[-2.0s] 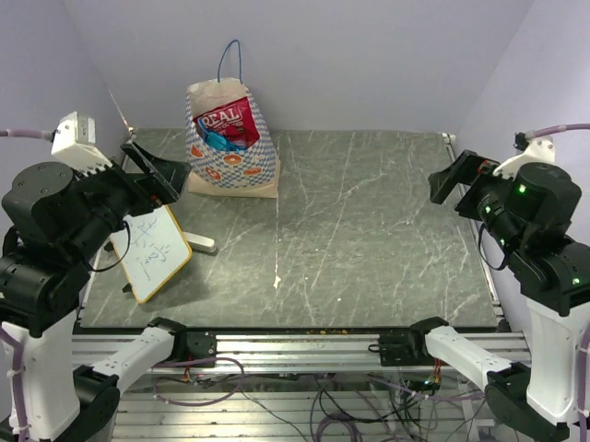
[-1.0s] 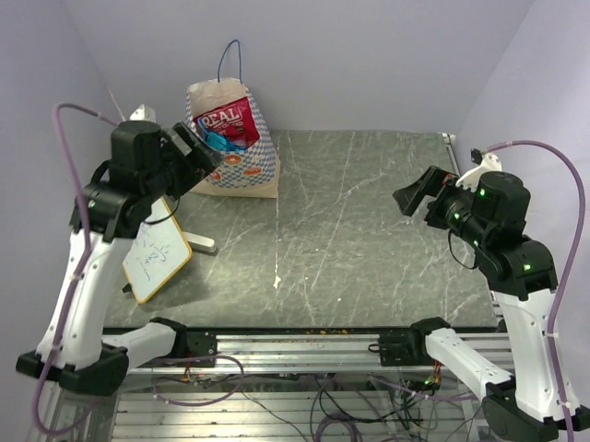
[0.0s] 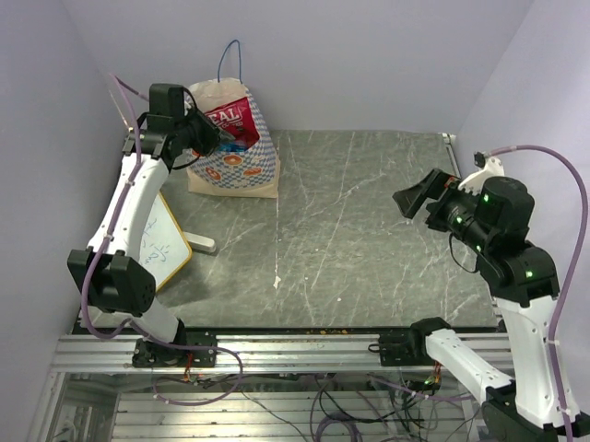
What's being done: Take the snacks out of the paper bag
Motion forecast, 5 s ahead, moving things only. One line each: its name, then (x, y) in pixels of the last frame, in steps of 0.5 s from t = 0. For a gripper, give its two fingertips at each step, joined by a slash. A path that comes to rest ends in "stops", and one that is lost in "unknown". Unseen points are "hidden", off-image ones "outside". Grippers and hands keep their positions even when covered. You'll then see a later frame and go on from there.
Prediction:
blue checkered paper bag: (231, 143) (231, 152) (231, 163) (240, 183) (259, 195) (263, 206) (263, 210) (264, 212) (283, 233) (251, 213) (257, 208)
red REAL crisp bag: (230, 125) hidden hidden (240, 166) (252, 175) (257, 188) (257, 193) (260, 193) (294, 213) (288, 201) (288, 213)
large blue snack bag: (221, 144) hidden hidden hidden (258, 212) (247, 220) (246, 224) (248, 225) (272, 228) (251, 202) (252, 201)
robot's left gripper: (232, 138)/(232, 138) (228, 164)/(228, 164) (258, 179)/(258, 179) (307, 215)/(307, 215) (282, 245)/(282, 245) (237, 255)/(237, 255) (221, 250)/(221, 250) (224, 244)/(224, 244) (243, 201)/(243, 201) (213, 147)/(213, 147) (246, 141)/(246, 141)
robot's right gripper: (395, 193)/(427, 204) (376, 175)/(408, 179) (377, 178)/(409, 179) (382, 182)/(416, 183) (374, 175)/(405, 177) (316, 169)/(340, 172) (265, 137)/(288, 141) (281, 132)/(282, 132) (319, 146)/(319, 146) (288, 180)/(288, 180) (304, 221)/(305, 221)

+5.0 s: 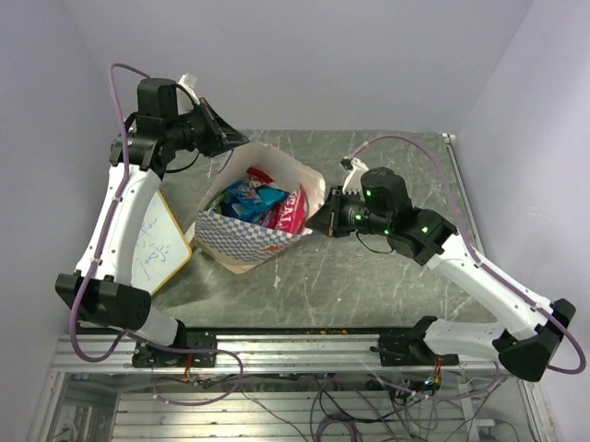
blue checkered paper bag: (257, 207) (265, 208) (266, 209) (266, 209) (266, 212) (266, 213) stops
red REAL crisp bag: (288, 214) (291, 219) (291, 220) (292, 222) (290, 224) (290, 221) (300, 202) (332, 186) (385, 198) (385, 184) (376, 142)
large blue snack bag: (253, 201) (257, 203) (257, 204) (258, 205) (260, 206) (259, 207) (258, 212) (260, 212) (264, 211) stops
purple Fox's candy bag: (267, 219) (268, 224) (268, 224) (268, 225) (268, 226) (266, 227) (270, 230) (275, 231) stops
robot's left gripper: (249, 140)/(249, 140) (281, 161)/(281, 161) (281, 157)/(281, 157) (281, 159)/(281, 159) (277, 168)/(277, 168) (280, 172)/(280, 172) (281, 170)/(281, 170) (277, 175)/(277, 175) (275, 174)/(275, 174) (276, 179)/(276, 179) (275, 183)/(275, 183)
robot's right gripper: (306, 224)/(307, 224) (323, 246)/(325, 245) (349, 205)/(387, 203) (287, 201)/(313, 203) (292, 225)/(309, 231) (294, 223)/(296, 223) (296, 185)/(297, 185) (363, 140)/(364, 140) (414, 171)/(415, 172) (392, 157)/(393, 157) (386, 131)/(387, 132)

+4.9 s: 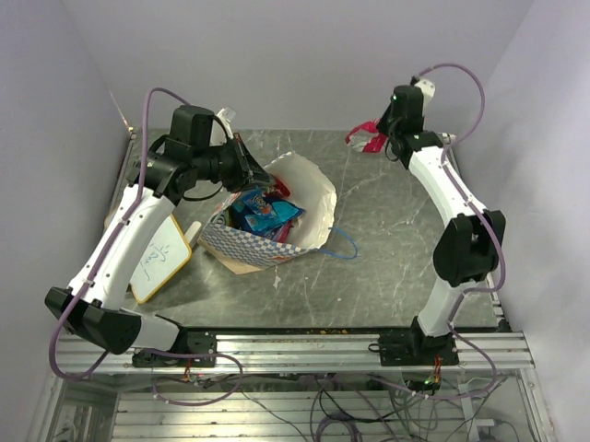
blue checkered paper bag: (271, 214) (271, 214) (273, 216) (273, 218) (275, 223) (279, 229) (281, 232) (279, 233) (278, 235) (280, 236) (281, 246)
red REAL crisp bag: (374, 136) (388, 185) stops
large blue snack bag: (267, 211) (267, 211) (269, 214) (273, 216) (278, 220) (282, 224) (282, 226) (281, 225) (281, 223) (286, 222) (301, 233)
purple Fox's candy bag: (275, 228) (275, 228) (276, 232) (275, 236) (275, 243) (277, 248) (277, 250) (274, 251) (273, 251) (274, 252) (276, 256)
robot's left gripper: (275, 182)/(275, 182) (277, 185)/(277, 185) (281, 189)/(281, 189) (287, 184)/(287, 184) (302, 181)/(302, 181) (302, 194)/(302, 194) (304, 190)/(304, 190) (303, 185)/(303, 185) (302, 188)/(302, 188) (301, 191)/(301, 191) (300, 184)/(300, 184)
robot's right gripper: (385, 121)/(386, 122) (396, 226)/(402, 229) (372, 205)/(389, 212) (319, 224)/(337, 227) (309, 268)/(313, 268) (312, 270)/(333, 261) (314, 252)/(330, 228) (286, 261)/(285, 246) (271, 259)/(269, 244) (273, 234)/(273, 233) (283, 235)/(283, 234)

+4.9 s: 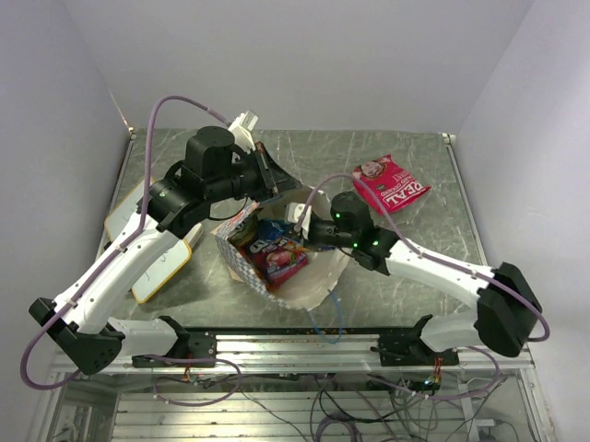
red REAL crisp bag: (388, 185) (388, 185) (388, 185) (388, 185) (388, 185) (388, 185) (385, 183) (384, 190) (384, 198) stops
large blue snack bag: (300, 230) (306, 243) (330, 201) (357, 161) (363, 150) (369, 148) (389, 163) (394, 180) (399, 198) stops
robot's left gripper: (301, 185)/(301, 185) (300, 183)/(300, 183) (296, 178)/(296, 178) (286, 183)/(286, 183) (287, 185)/(287, 185) (286, 184)/(286, 184) (282, 185)/(282, 185) (285, 190)/(285, 190) (286, 193)/(286, 193) (292, 192)/(292, 192) (298, 202)/(298, 202)
robot's right gripper: (280, 234)/(280, 233) (296, 221)/(297, 220) (331, 169)/(331, 168) (362, 121)/(363, 121) (370, 111)/(371, 111) (381, 114)/(382, 115) (422, 158)/(422, 159) (426, 192)/(427, 192) (416, 223)/(417, 224) (410, 201)/(433, 218) (354, 185)/(381, 184)

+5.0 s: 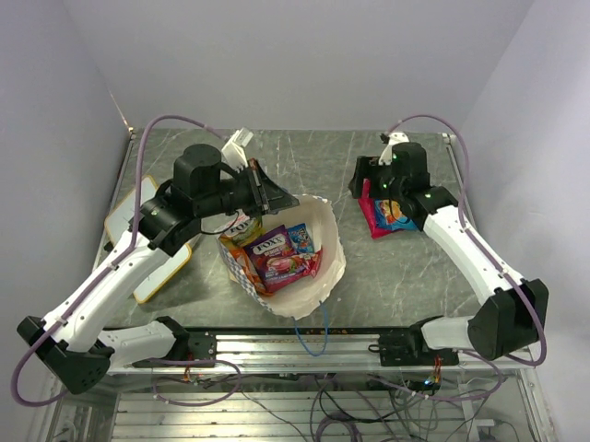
purple Fox's candy bag: (277, 257) (277, 257) (277, 257) (277, 257) (277, 256) (275, 252) (275, 253) (276, 255) (278, 244) (280, 232) (332, 192)
robot's left gripper: (298, 202)/(298, 202) (287, 206)/(287, 206) (291, 203)/(291, 203) (300, 208)/(300, 208) (303, 209)/(303, 209) (302, 209)/(302, 209) (300, 206)/(300, 206) (298, 203)/(298, 203) (287, 198)/(287, 198) (282, 197)/(282, 197) (278, 198)/(278, 198)
robot's right gripper: (351, 185)/(378, 184) (316, 201)/(334, 181) (292, 287)/(291, 261) (291, 299)/(289, 277) (289, 285)/(287, 264) (281, 280)/(279, 264) (277, 268)/(277, 265) (278, 258)/(279, 256) (284, 261)/(284, 259) (293, 240)/(293, 238) (349, 198)/(350, 196)

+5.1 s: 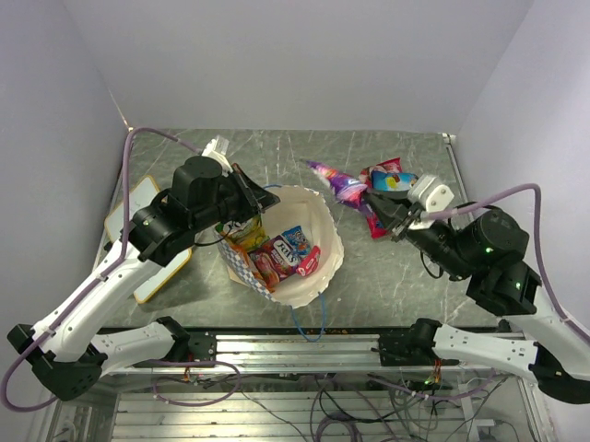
blue checkered paper bag: (280, 245) (282, 248) (281, 250) (281, 251) (281, 251) (280, 250) (282, 260) (288, 253) (300, 235) (309, 241) (314, 251)
purple Fox's candy bag: (341, 186) hidden hidden (402, 182) stops
green Fox's candy bag: (244, 234) (244, 234) (244, 234) (244, 234) (244, 234) (245, 234) (250, 234) (269, 233) (274, 221) (277, 223) (281, 226)
robot's left gripper: (278, 198)/(278, 198) (277, 197)/(277, 197) (291, 199)/(291, 199) (289, 199)/(289, 199) (290, 200)/(290, 200) (292, 206)/(292, 206) (296, 190)/(296, 190) (291, 157)/(291, 157) (312, 171)/(312, 171) (338, 188)/(338, 188) (335, 182)/(335, 182)
robot's right gripper: (359, 188)/(361, 187) (382, 160)/(384, 159) (402, 166)/(403, 166) (379, 180)/(380, 179) (372, 177)/(389, 175) (351, 216)/(371, 212) (336, 222)/(350, 200) (324, 230)/(335, 205) (331, 251)/(346, 235) (343, 235)/(358, 212) (321, 247)/(326, 218)

